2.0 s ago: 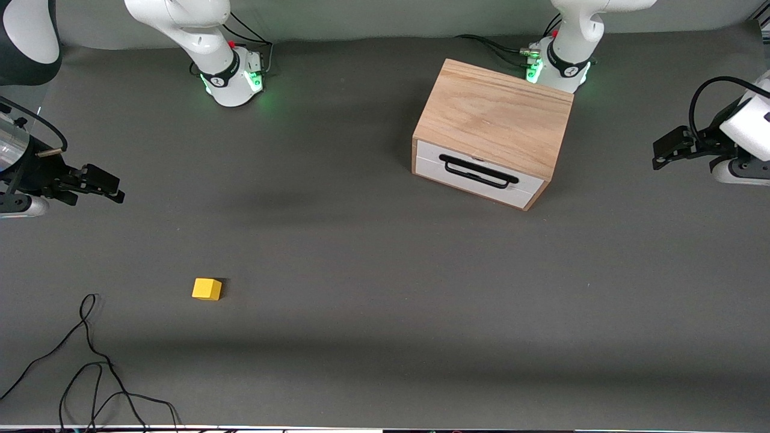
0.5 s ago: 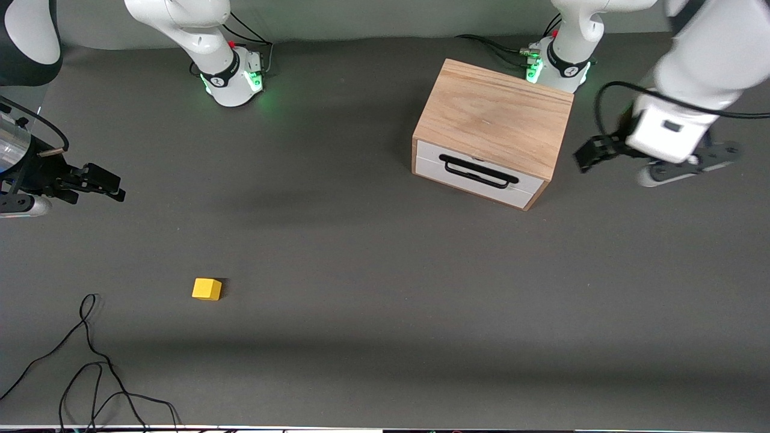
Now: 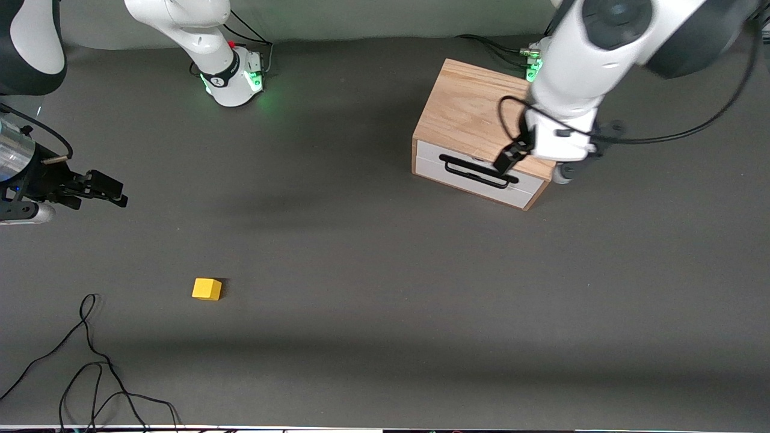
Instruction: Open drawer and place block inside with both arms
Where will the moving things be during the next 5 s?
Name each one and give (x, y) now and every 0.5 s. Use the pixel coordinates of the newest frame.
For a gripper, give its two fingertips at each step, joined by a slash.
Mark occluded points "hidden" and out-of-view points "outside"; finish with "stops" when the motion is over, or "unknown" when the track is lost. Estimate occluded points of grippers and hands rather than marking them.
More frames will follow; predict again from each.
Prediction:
yellow block: (207, 289) (207, 289) (207, 289) (207, 289) (207, 289) (207, 289) (207, 289) (207, 289) (206, 290) (204, 292) (192, 300)
white-fronted wooden drawer: (488, 148) (488, 148) (488, 148) (488, 148) (488, 148) (488, 148) (488, 148) (487, 150) (484, 160) (480, 169) (477, 178)
robot's left gripper: (504, 170)/(537, 141) (463, 173)/(485, 138) (468, 194)/(484, 158) (475, 215)/(486, 179) (472, 210)/(483, 177) (470, 208)/(479, 176) (467, 210)/(476, 178) (464, 214)/(474, 182) (460, 224)/(470, 192) (456, 241)/(465, 208) (450, 248)/(461, 215)
robot's right gripper: (82, 205)/(124, 204) (84, 218)/(126, 216) (89, 246)/(130, 245) (114, 277)/(152, 276) (158, 305)/(192, 303) (176, 303)/(209, 300) (187, 293)/(218, 291) (190, 290)/(221, 288) (195, 291)/(220, 289) (198, 293)/(216, 291) (185, 303)/(203, 302)

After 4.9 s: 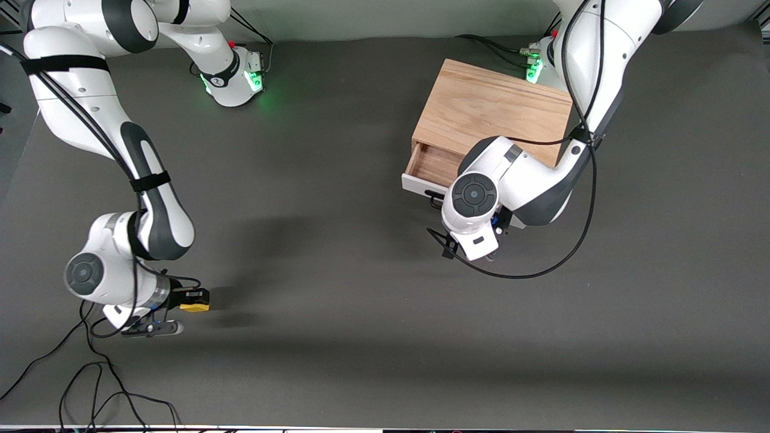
yellow block: (195, 300) (172, 299) (180, 281) (178, 248) (226, 226) (309, 213) (393, 201) (443, 189) stops
white-fronted wooden drawer: (478, 177) (474, 184) (470, 194) stops
robot's left gripper: (451, 247)/(462, 214) (446, 256)/(457, 223) (444, 268)/(454, 235) (438, 283)/(448, 250) (466, 299)/(477, 263) (567, 270)/(589, 234) (644, 221)/(684, 199) (673, 195)/(722, 189) (661, 184)/(712, 184) stops
robot's right gripper: (187, 303)/(205, 301) (161, 304)/(181, 302) (169, 283)/(192, 284) (159, 249)/(184, 251) (221, 221)/(244, 227) (319, 193)/(343, 201) (399, 191)/(422, 195) (433, 194)/(454, 198) stops

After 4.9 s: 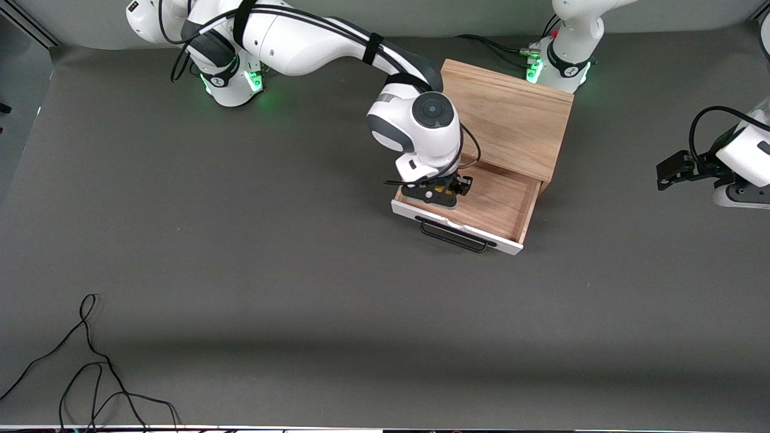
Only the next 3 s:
robot's right gripper: (433, 191)/(454, 196) (429, 189)/(463, 197) (384, 214)/(424, 223) (233, 233)/(272, 245) (107, 221)/(144, 233) (78, 197)/(116, 206) (85, 190)/(125, 193)

